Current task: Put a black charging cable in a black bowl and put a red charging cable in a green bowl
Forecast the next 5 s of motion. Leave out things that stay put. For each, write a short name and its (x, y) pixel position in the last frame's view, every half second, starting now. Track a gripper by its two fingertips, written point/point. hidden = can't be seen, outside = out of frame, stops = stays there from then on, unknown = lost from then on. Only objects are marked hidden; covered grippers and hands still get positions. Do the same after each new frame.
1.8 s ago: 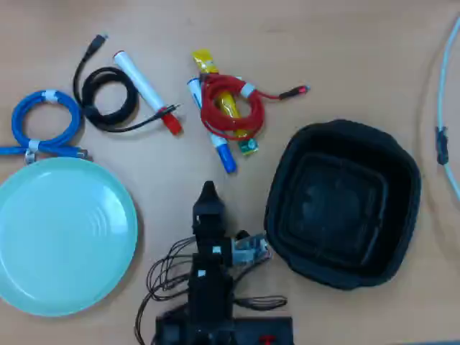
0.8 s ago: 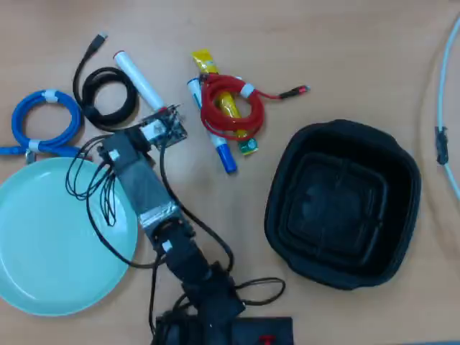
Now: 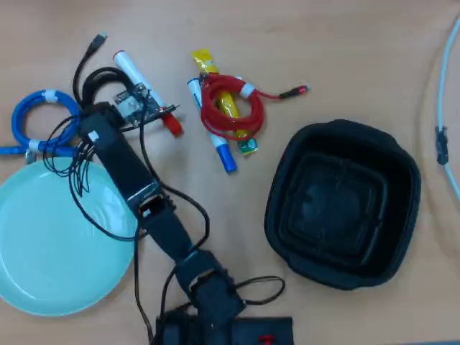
black charging cable: (109, 93) (109, 93) (109, 93) (109, 93) (109, 93) (114, 100) (120, 108) (126, 116) (128, 107) (223, 116) (312, 176)
gripper: (93, 112)/(105, 136) (116, 109)/(124, 134) (107, 115)/(118, 138) (86, 112)/(96, 136) (93, 102)/(100, 127) (99, 109)/(104, 125) (106, 122)/(107, 125) (124, 139)/(124, 142) (124, 137)/(125, 141) (217, 142)/(215, 146) (297, 185)/(293, 187)

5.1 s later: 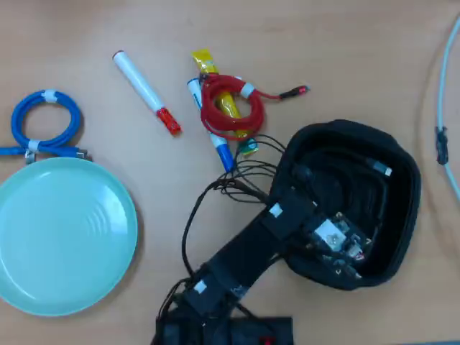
black charging cable: (328, 190) (327, 185) (321, 198) stops
red charging cable: (234, 106) (234, 106) (234, 106) (234, 106) (234, 106) (234, 106) (227, 101) (223, 110) (169, 145) (102, 186) (51, 220)
gripper: (302, 194)/(298, 196) (322, 173)/(296, 184) (261, 126)/(242, 148) (213, 109)/(202, 132) (216, 96)/(205, 119) (216, 100)/(206, 122) (208, 119)/(206, 122) (207, 128)/(206, 130) (176, 125)/(176, 126) (86, 190)/(87, 191) (56, 241)/(57, 242)

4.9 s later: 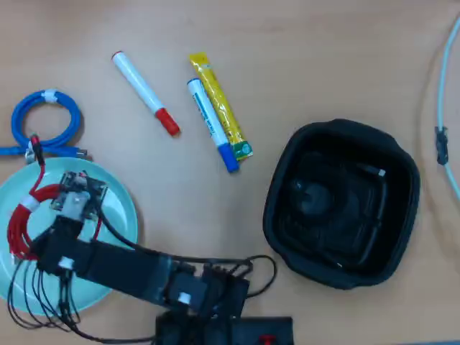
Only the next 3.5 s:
black charging cable: (321, 198) (321, 198) (321, 198) (321, 198) (320, 197) (310, 193) (293, 188) (276, 182)
red charging cable: (49, 218) (61, 224) (72, 229) (77, 231) stops
black square bowl: (341, 204) (341, 204) (341, 204) (341, 204) (341, 203) (329, 197) (311, 189) (293, 181)
white marker with blue cap: (213, 125) (213, 125) (213, 125) (213, 125) (213, 125) (207, 127) (197, 130) (187, 132)
gripper: (55, 240)/(55, 241) (34, 226)/(54, 247) (72, 151)/(88, 194) (173, 111)/(183, 151) (207, 149)/(210, 188) (222, 164)/(221, 195) (219, 185)/(219, 217) (219, 185)/(219, 217)

